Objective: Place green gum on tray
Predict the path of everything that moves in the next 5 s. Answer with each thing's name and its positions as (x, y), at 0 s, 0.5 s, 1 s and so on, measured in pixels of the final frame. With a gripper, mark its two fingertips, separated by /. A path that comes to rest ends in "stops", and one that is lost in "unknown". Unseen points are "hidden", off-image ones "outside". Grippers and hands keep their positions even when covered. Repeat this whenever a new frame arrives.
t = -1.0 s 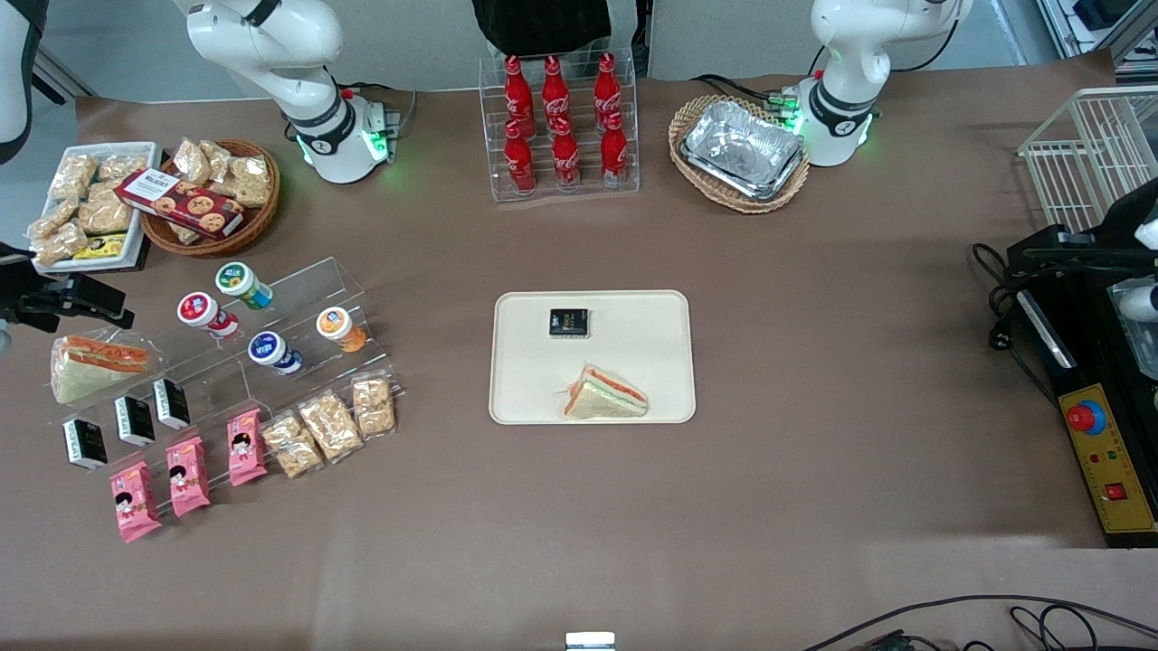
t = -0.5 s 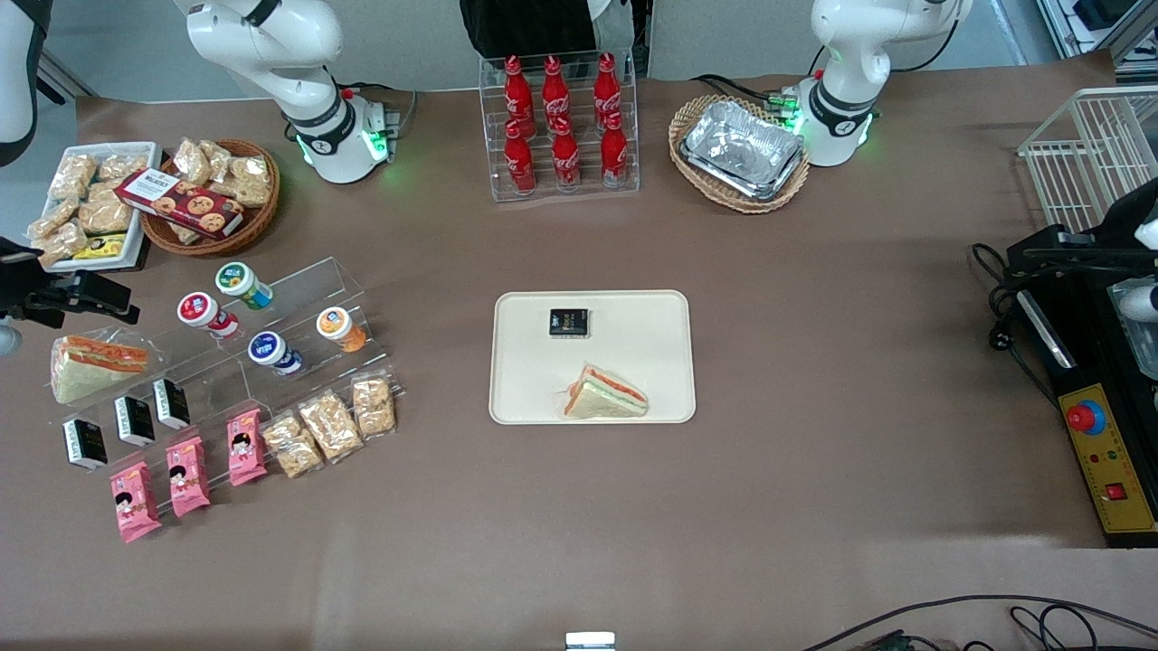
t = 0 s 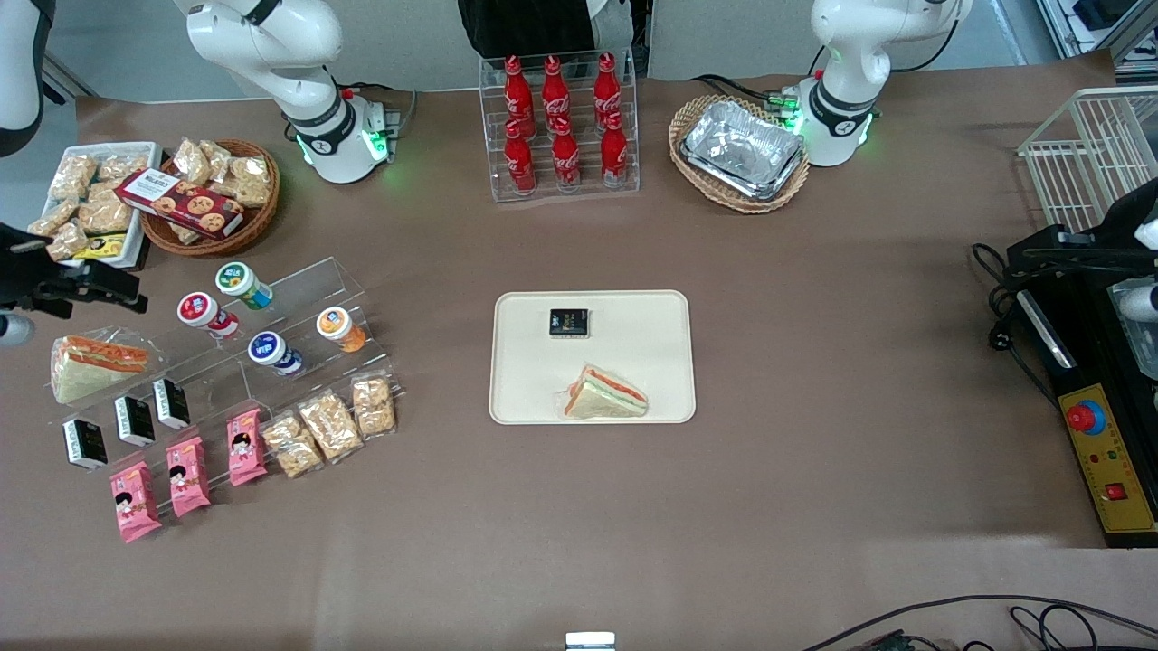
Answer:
green gum bottle: (244, 284) (244, 284) (244, 284) (244, 284) (244, 284) (244, 284) (244, 284) (242, 285) (213, 274) (192, 263) (348, 282)
gripper: (77, 311)/(144, 305) (138, 268)/(199, 261) (151, 252)/(208, 246) (170, 268)/(223, 263) (196, 283)/(246, 278) (211, 287)/(260, 283) (216, 288)/(261, 284) (225, 290)/(255, 287) (192, 271)/(227, 266) (132, 263)/(173, 258) (320, 271)/(360, 272)

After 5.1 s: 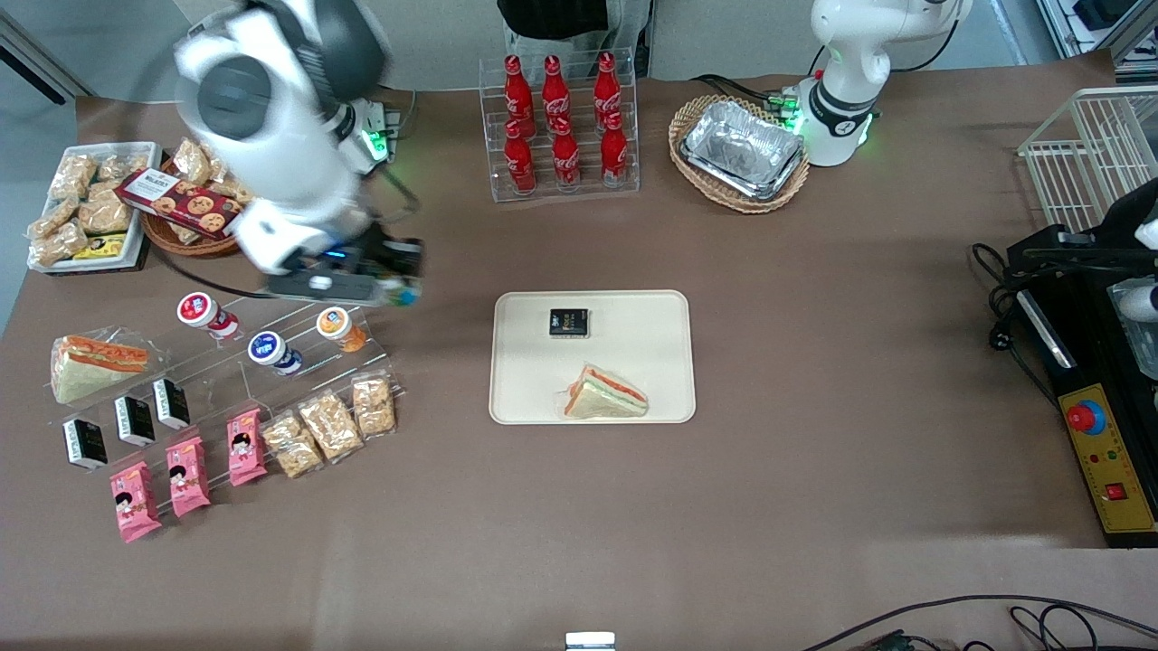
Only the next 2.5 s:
green gum bottle: (394, 288) (470, 305) (512, 319) (521, 322) stops
gripper: (372, 278)/(410, 280) (478, 321)/(510, 326) (507, 324)/(535, 327) (499, 319)/(541, 326) (421, 313)/(474, 319) (238, 309)/(298, 306)

